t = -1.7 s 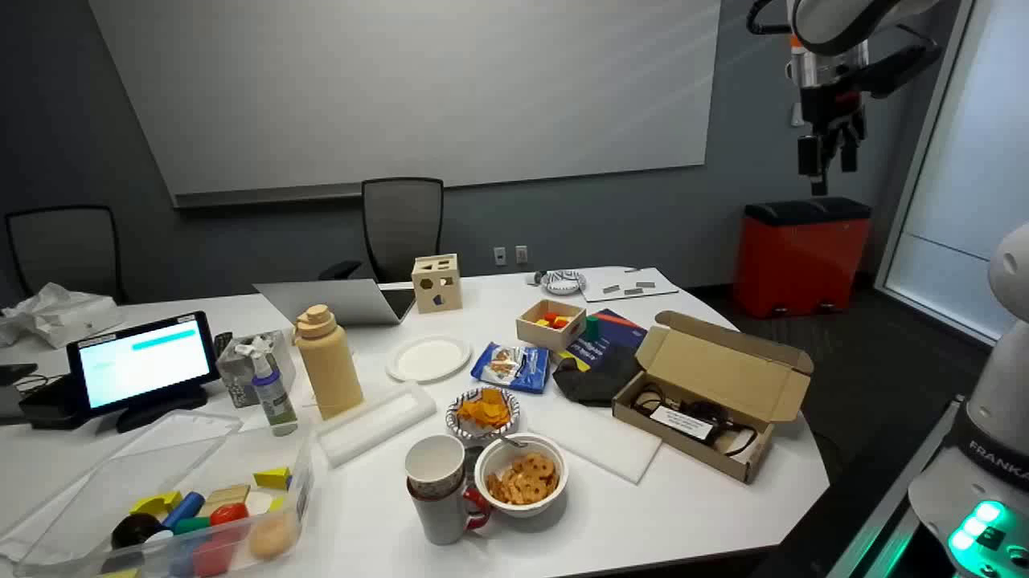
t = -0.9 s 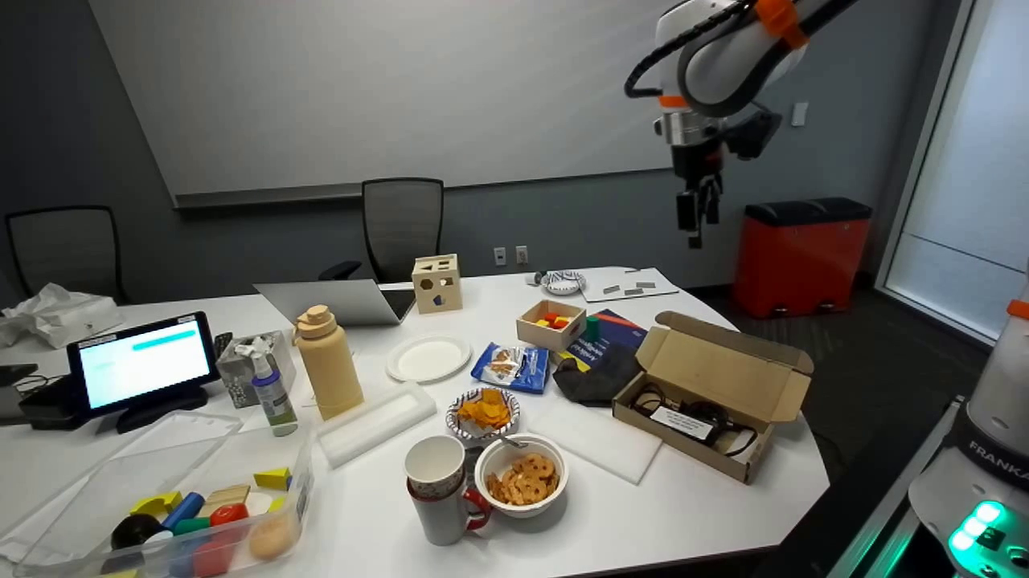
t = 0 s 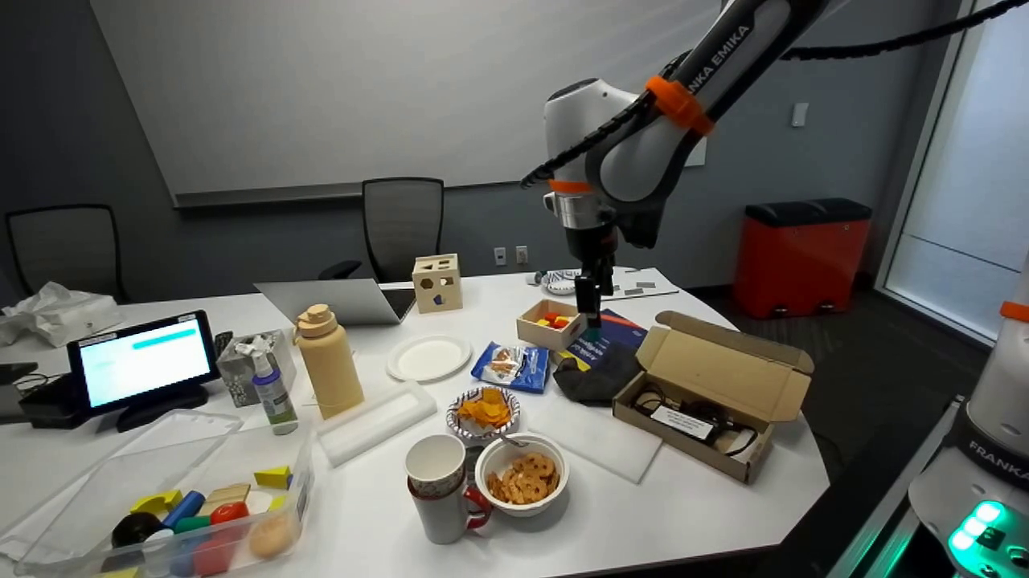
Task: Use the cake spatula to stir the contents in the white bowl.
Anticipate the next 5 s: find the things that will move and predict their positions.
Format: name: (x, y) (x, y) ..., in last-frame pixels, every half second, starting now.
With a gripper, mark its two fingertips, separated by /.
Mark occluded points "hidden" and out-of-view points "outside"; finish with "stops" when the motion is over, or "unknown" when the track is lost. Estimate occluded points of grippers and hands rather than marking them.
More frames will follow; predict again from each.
small dark red packet: (473, 474) (473, 474) (473, 474) (473, 474) (473, 474) (473, 474) (473, 474) (473, 474) (473, 474) (474, 483) (481, 504)
gripper: (606, 295)/(596, 325) (576, 311)/(565, 346) (556, 347)/(544, 387) (552, 397)/(541, 442) (540, 414)/(530, 459) (520, 420)/(513, 468) (520, 415)/(517, 463) (525, 414)/(526, 461) (525, 414)/(527, 459) (525, 427)/(526, 445) (521, 430)/(521, 432)

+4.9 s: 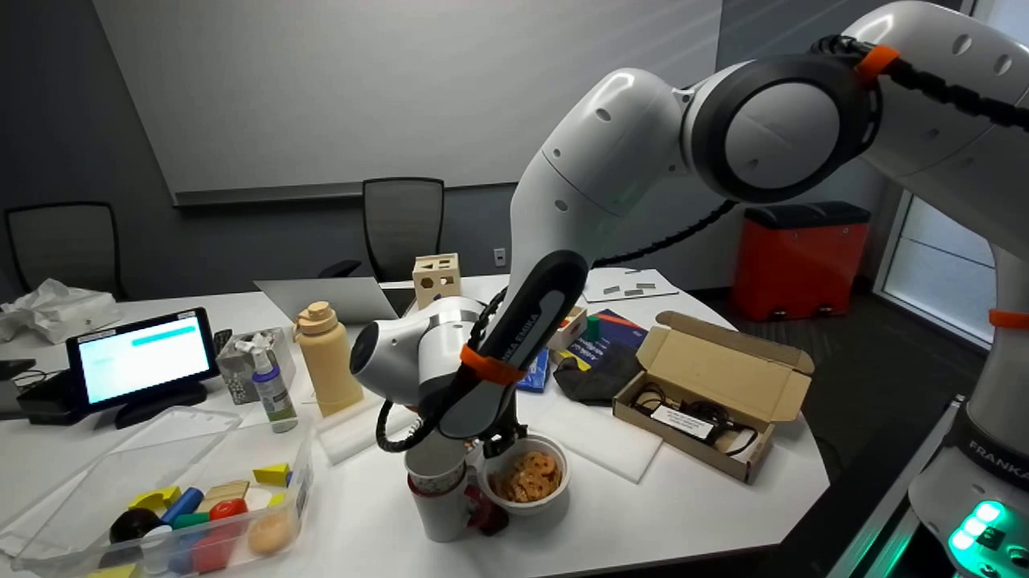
metal cake spatula: (486, 445) (486, 429) (487, 414) (492, 402) (556, 433) (571, 434) (559, 436) (543, 428) (526, 437) (531, 437) (559, 438)
gripper: (521, 430)/(521, 432) (523, 425)/(523, 427) (522, 365)/(523, 366) (541, 357)/(542, 358) (598, 371)/(599, 372) (610, 371)/(611, 372) (601, 389)/(602, 391) (589, 377)/(589, 378) (575, 396)/(576, 398) (582, 387)/(582, 388) (603, 388)/(604, 389)

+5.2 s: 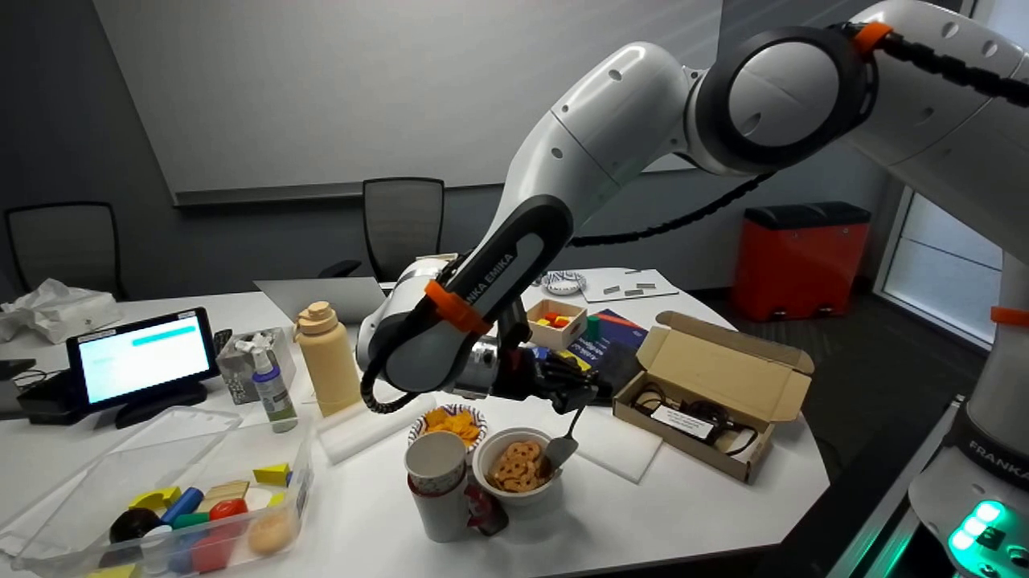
metal cake spatula: (568, 435) (565, 427) (554, 424) (534, 429) (529, 440) (547, 445) (571, 442) (588, 432) (587, 419) (566, 421) (550, 430)
white bowl of pretzels: (518, 467) (519, 467) (518, 467) (515, 466) (520, 471) (534, 477) (550, 481) (564, 477) (569, 470) (547, 460) (524, 469)
gripper: (608, 387)/(609, 388) (607, 363)/(608, 364) (595, 375)/(596, 376) (580, 389)/(581, 391) (581, 403)/(581, 404) (594, 402)/(595, 404) (613, 388)/(614, 389) (628, 375)/(628, 376) (621, 363)/(622, 364) (606, 375)/(607, 377) (598, 389)/(599, 391)

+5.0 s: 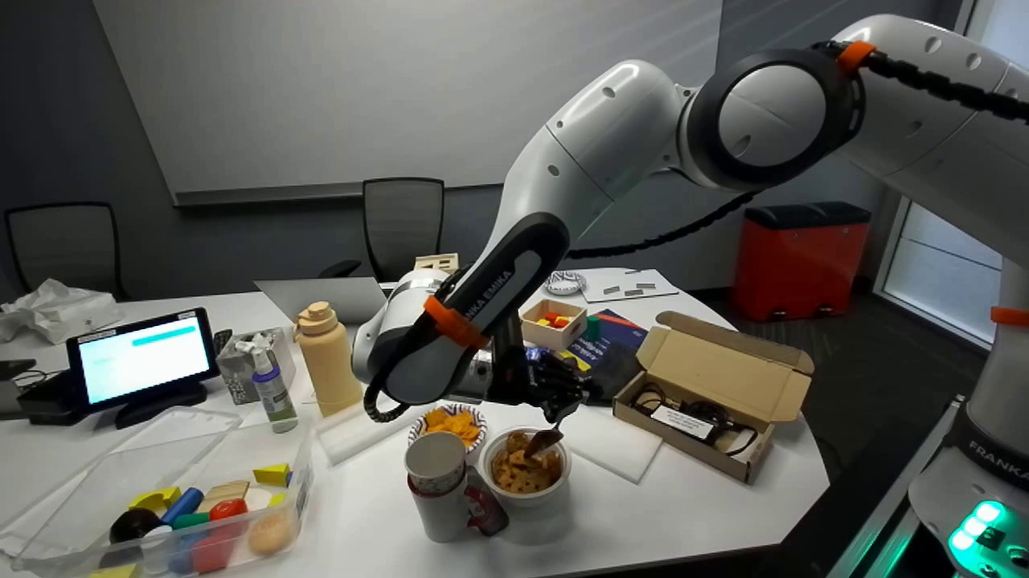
metal cake spatula: (550, 430) (557, 436) (555, 425) (498, 383) (483, 369) (485, 388) hidden hidden hidden hidden hidden
gripper: (598, 389)/(599, 391) (603, 394)/(604, 395) (605, 386)/(606, 387) (556, 352)/(556, 353) (540, 319)/(540, 321) (548, 350)/(549, 351) (551, 375)/(551, 377) (557, 385)/(557, 387) (563, 399)/(564, 401) (566, 412)/(566, 414) (554, 422)/(555, 424)

